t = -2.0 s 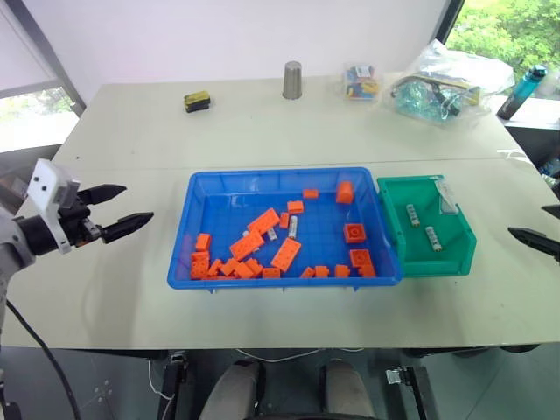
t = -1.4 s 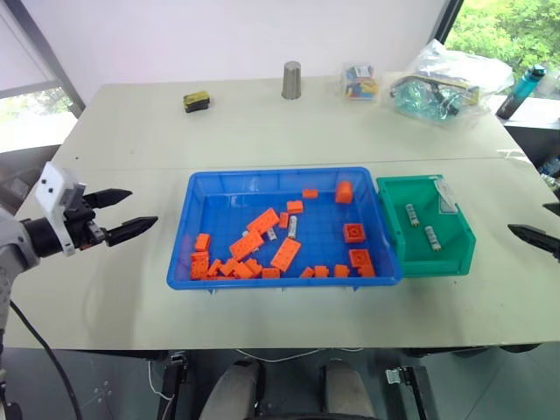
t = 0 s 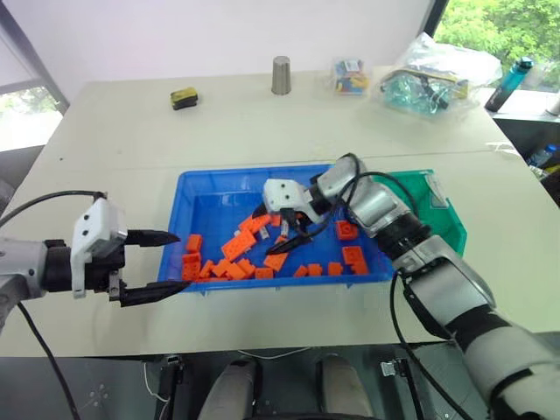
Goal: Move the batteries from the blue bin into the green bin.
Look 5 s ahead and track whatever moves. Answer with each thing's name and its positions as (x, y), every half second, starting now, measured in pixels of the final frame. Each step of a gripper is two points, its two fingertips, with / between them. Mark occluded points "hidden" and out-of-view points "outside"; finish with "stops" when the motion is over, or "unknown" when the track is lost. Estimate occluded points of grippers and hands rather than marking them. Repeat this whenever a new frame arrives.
grey battery: (242, 241) (238, 241) (236, 243) (234, 244) (234, 242) (234, 241) (232, 244) (248, 216) (326, 191) (393, 221) hidden
long orange brick: (238, 245) (235, 246) (222, 235) (207, 222) (207, 222) (207, 222) (204, 220) (206, 219) (211, 217) stops
long orange brick: (255, 222) (251, 223) (248, 226) (242, 228) (242, 226) (239, 220) (236, 218) (237, 216) (243, 214) stops
left gripper: (181, 239)/(192, 283) (182, 234)/(194, 279) (184, 231)/(197, 275) (186, 227)/(200, 270) (178, 212)/(192, 251) (181, 220)/(194, 260) (182, 222)/(194, 262) (194, 219)/(204, 261) (215, 209)/(226, 251) (228, 193)/(238, 235) (211, 195)/(224, 236)
right gripper: (251, 216)/(265, 253) (235, 224)/(248, 260) (225, 221)/(230, 247) (213, 210)/(206, 232) (238, 223)/(224, 251) (246, 231)/(229, 257) (233, 237)/(223, 254) (247, 213)/(243, 220) (324, 167)/(315, 174) (391, 162)/(372, 173) (283, 185)/(270, 202)

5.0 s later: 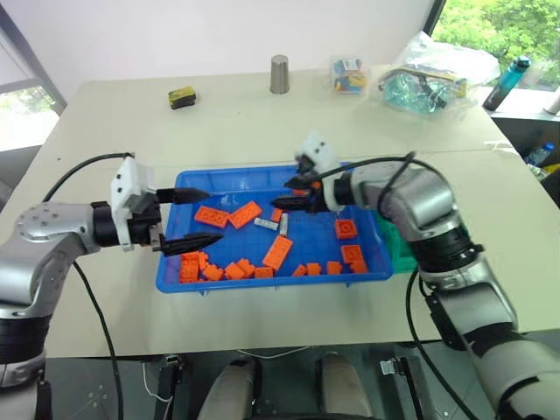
grey battery: hidden (407, 228) hidden (412, 230) (418, 230) (415, 229) (412, 229) (412, 228) (416, 230) (422, 232) (422, 232)
grey battery: (266, 224) (265, 225) (267, 220) (370, 189) (413, 206) (411, 215) (409, 214) hidden hidden (417, 215) (417, 215)
grey battery: (283, 224) (282, 225) (312, 238) (333, 246) (335, 247) (333, 247) (332, 247) (327, 245) (346, 215) (378, 165) (407, 190)
thin orange brick: (277, 214) hidden hidden (300, 219) (301, 219) (299, 219) (298, 219) (297, 220) (300, 220) (305, 220) (305, 220)
left gripper: (211, 195)/(224, 236) (211, 196)/(226, 237) (216, 192)/(231, 233) (231, 191)/(243, 232) (239, 187)/(250, 229) (244, 193)/(255, 236) (232, 196)/(247, 239) (230, 192)/(246, 235) (231, 186)/(246, 228) (232, 182)/(246, 220) (213, 176)/(227, 211)
right gripper: (283, 185)/(270, 202) (257, 215)/(253, 233) (259, 217)/(255, 227) (365, 186)/(360, 192) (419, 186)/(399, 199) (361, 208)/(366, 234) (329, 225)/(345, 248) (318, 233)/(335, 254) (339, 208)/(346, 222) (376, 160)/(368, 167) (449, 179)/(436, 189)

